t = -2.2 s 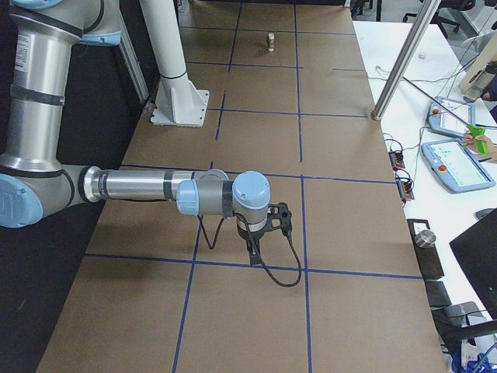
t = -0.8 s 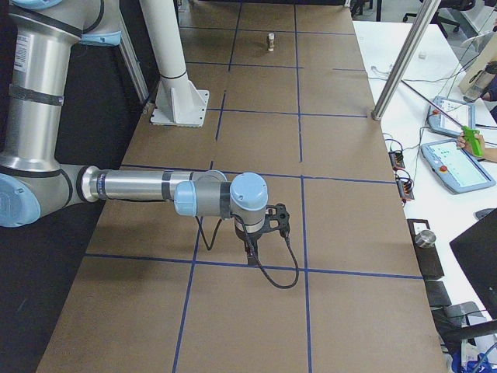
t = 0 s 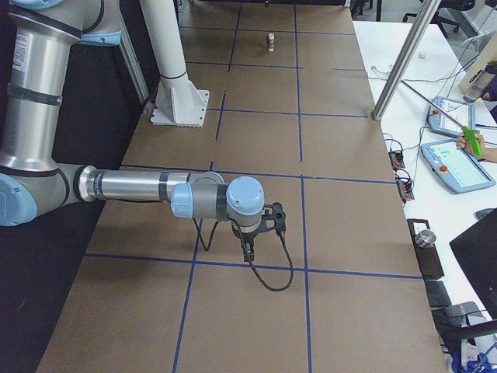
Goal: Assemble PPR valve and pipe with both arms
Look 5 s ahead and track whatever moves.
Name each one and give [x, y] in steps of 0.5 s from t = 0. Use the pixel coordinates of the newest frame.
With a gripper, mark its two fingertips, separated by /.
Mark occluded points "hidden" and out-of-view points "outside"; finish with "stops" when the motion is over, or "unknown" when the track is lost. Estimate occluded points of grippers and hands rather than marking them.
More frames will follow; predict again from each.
white and brass PPR valve: [270, 42] [270, 42] [270, 42] [270, 42] [270, 42] [270, 42] [270, 42] [271, 42] [271, 42] [270, 51] [269, 61]
robot's left gripper: [268, 1]/[266, 6] [269, 17]/[268, 22] [272, 27]/[271, 34] [270, 34]/[269, 41] [269, 37]/[269, 42] [269, 36]/[269, 41] [270, 36]/[270, 41] [271, 35]/[270, 40] [271, 36]/[271, 39] [274, 36]/[274, 38] [276, 45]/[276, 48]

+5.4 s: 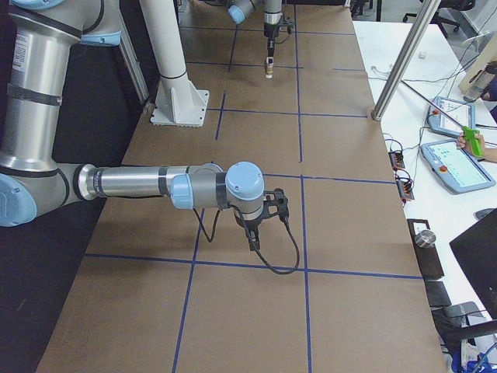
white and brass PPR valve: [269, 68] [268, 82] [268, 96] [267, 105] stops
robot's left gripper: [270, 63]/[270, 66] [273, 86]/[273, 89] [270, 96]/[270, 100] [268, 98]/[268, 102] [267, 98]/[267, 103] [267, 94]/[267, 102] [265, 83]/[265, 91] [264, 77]/[263, 84] [263, 75]/[263, 82] stops
robot's right gripper: [249, 217]/[254, 244] [249, 218]/[254, 244] [249, 218]/[253, 245] [249, 218]/[253, 245] [249, 217]/[254, 243] [249, 216]/[254, 242] [255, 205]/[258, 230] [259, 197]/[263, 219] [260, 199]/[265, 218] [259, 200]/[264, 220] [259, 204]/[263, 221]

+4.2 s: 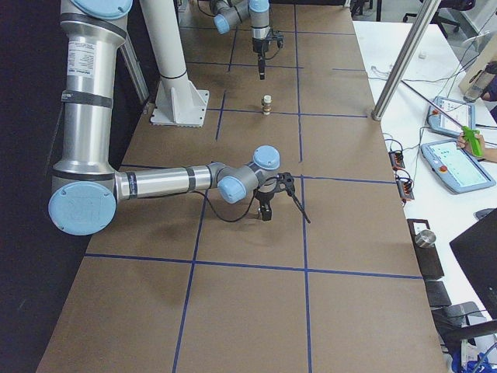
small metal pipe fitting: [264, 214] [264, 214] [264, 214] [264, 214] [266, 177] [267, 138] [270, 106] [272, 92] [269, 91] stops
robot's left gripper: [262, 73]/[262, 81] [262, 72]/[262, 80] [262, 72]/[262, 80] [262, 72]/[262, 80] [262, 72]/[262, 79] [260, 67]/[260, 74] [258, 61]/[257, 68] stops
robot's right gripper: [260, 199]/[265, 218] [259, 201]/[264, 220] [259, 207]/[263, 222] [259, 211]/[262, 221] [264, 203]/[265, 208] [270, 150]/[270, 155] [271, 103]/[270, 108] [273, 90]/[272, 94] [269, 91]/[267, 95] stops

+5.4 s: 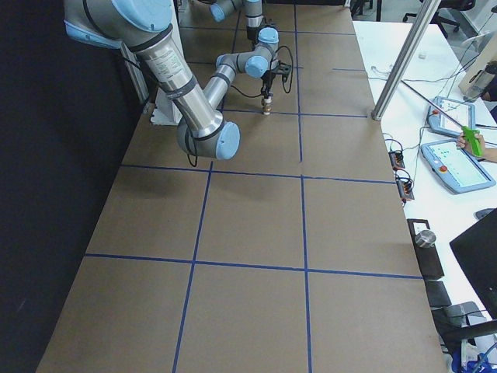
robot's left gripper: [256, 59]/[256, 67] [256, 59]/[256, 66] [256, 58]/[256, 66] [255, 57]/[255, 66] [260, 48]/[257, 57] [270, 25]/[265, 33] [276, 4]/[270, 11] outside/[265, 2] outside/[263, 1] stops
robot's right gripper: [268, 95]/[266, 98] [268, 92]/[265, 101] [270, 88]/[266, 98] [270, 86]/[265, 101] [265, 118]/[262, 135] [263, 167]/[265, 188] [252, 222]/[258, 248] [244, 244]/[249, 272] [245, 243]/[251, 271] [246, 241]/[252, 268] [248, 240]/[254, 267]

